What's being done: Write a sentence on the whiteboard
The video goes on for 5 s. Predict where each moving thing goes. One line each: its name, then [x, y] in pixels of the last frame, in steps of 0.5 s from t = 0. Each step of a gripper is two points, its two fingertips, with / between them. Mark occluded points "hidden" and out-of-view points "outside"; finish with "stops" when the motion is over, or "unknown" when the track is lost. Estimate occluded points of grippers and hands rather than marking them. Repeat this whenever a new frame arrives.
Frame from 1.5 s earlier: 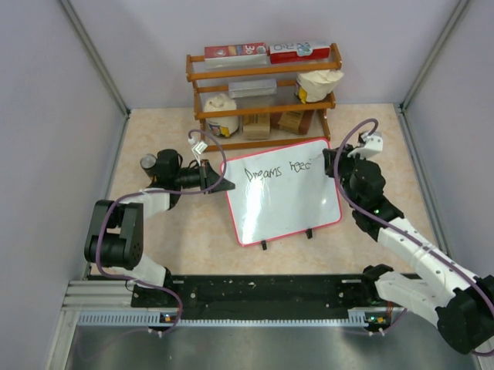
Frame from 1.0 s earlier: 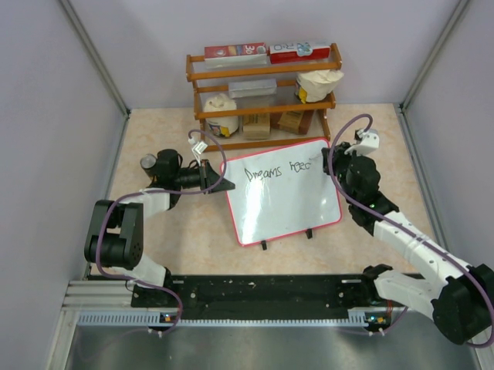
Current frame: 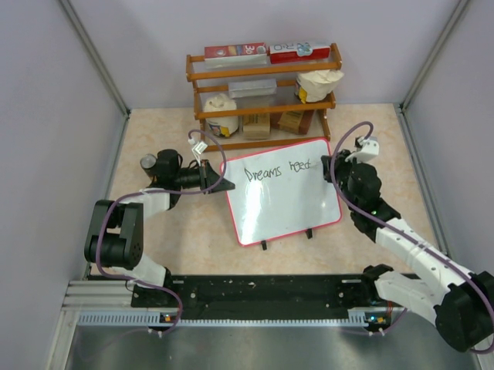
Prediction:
white marker pen: [323, 161] [327, 160] [331, 158] [317, 166] [304, 175] [303, 177] [302, 193] [301, 216] [302, 234] [303, 238] [305, 232]
robot's right gripper: [325, 156]/[326, 157] [329, 156]/[330, 156] [340, 150]/[341, 150] [322, 160]/[323, 160] [302, 171]/[303, 171] [304, 171]/[305, 171] [304, 172]/[305, 172] [301, 208]/[302, 208] [303, 232]/[304, 232] [306, 229]/[307, 229] [307, 227]/[308, 227]

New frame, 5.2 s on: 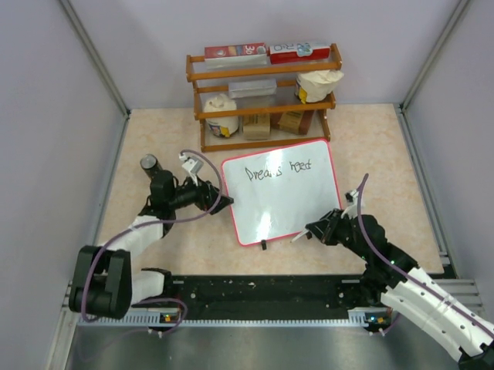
white marker pen: [306, 231] [307, 227] [308, 224] [310, 218] [314, 211] [319, 203] [318, 202] [315, 205] [316, 203] [318, 200] [315, 198]
robot's left gripper: [219, 189]/[232, 199] [175, 183]/[199, 185] [156, 186]/[183, 183] [165, 179]/[191, 179] [165, 173]/[191, 174] [166, 174]/[191, 175] [166, 174]/[191, 175] [166, 174]/[191, 175] [160, 175]/[186, 174] [167, 164]/[192, 160] [182, 175]/[204, 174]
robot's right gripper: [308, 225]/[308, 225] [309, 219]/[310, 219] [309, 217]/[310, 217] [311, 212]/[312, 212] [314, 205]/[315, 205] [321, 195]/[322, 195] [322, 195]/[323, 195] [317, 198]/[318, 198] [320, 192]/[320, 192] [321, 193]/[322, 193] [315, 192]/[316, 192]

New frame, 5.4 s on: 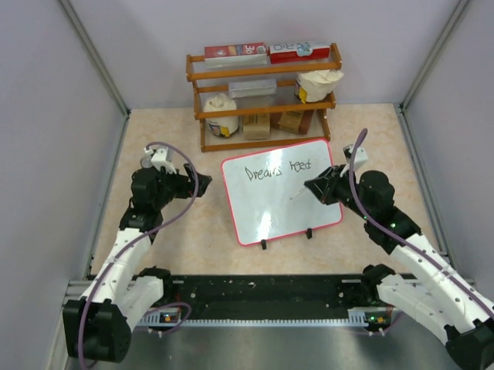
white marker pen: [306, 189] [309, 183] [313, 180] [314, 181] [314, 182] stops
robot's left gripper: [188, 177]/[210, 177] [195, 183]/[215, 183] [199, 190]/[217, 189] [200, 191]/[218, 191] [202, 191]/[219, 191] [217, 189]/[228, 191] [229, 180]/[236, 183] [233, 182]/[235, 183] stops
robot's right gripper: [307, 182]/[308, 181] [311, 175]/[312, 175] [315, 173]/[316, 173] [317, 174]/[318, 173] [317, 175]/[318, 175] [318, 176]/[319, 176] [318, 176]/[319, 176] [317, 177]/[318, 177] stops

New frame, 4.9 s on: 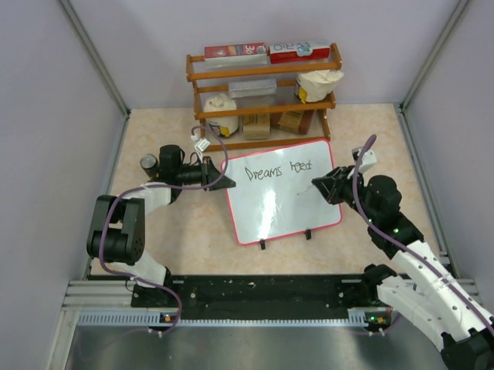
white marker pen: [313, 186] [314, 185] [313, 184] [299, 183] [275, 185] [264, 185] [263, 184] [264, 186] [267, 190] [270, 185] [269, 183]
robot's right gripper: [315, 179]/[316, 179] [316, 178]/[317, 178] [317, 177]/[318, 177] [301, 174]/[302, 174] [273, 180]/[274, 179] [263, 177]/[264, 176] [262, 179]/[263, 178] [264, 180]/[265, 180] [267, 186]/[268, 185] [271, 180]/[272, 180] [269, 176]/[270, 176]

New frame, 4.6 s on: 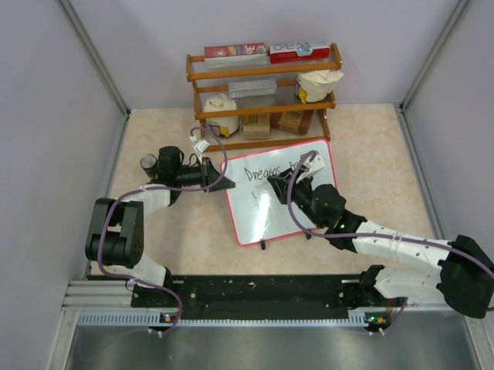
white marker pen: [270, 182] [269, 183] [268, 185] [269, 189] [272, 195] [275, 196] [272, 187] [270, 186] [269, 187] [270, 189] [273, 188]
robot's right gripper: [270, 176]/[271, 176] [269, 177]/[270, 176] [268, 179]/[269, 178] [269, 184]/[270, 184] [269, 192]/[270, 191] [275, 191]/[276, 190] [273, 180]/[274, 180] [271, 179]/[272, 179] [270, 180]/[271, 180] [271, 184]/[272, 184] [274, 182]/[275, 181]

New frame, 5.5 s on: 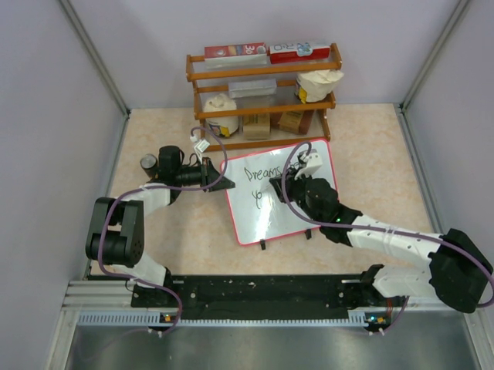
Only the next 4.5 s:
white marker pen: [272, 185] [277, 182] [276, 184] [277, 185] [279, 185] [280, 185] [280, 186] [282, 188] [284, 184] [283, 177]
robot's right gripper: [272, 178]/[273, 178] [278, 176]/[279, 176] [277, 178]/[278, 178] [278, 182]/[279, 182] [281, 183]/[282, 183] [282, 175]/[283, 175] [282, 176]/[283, 176] [284, 182]/[285, 182] [286, 175]/[287, 174] [285, 171]/[286, 171]

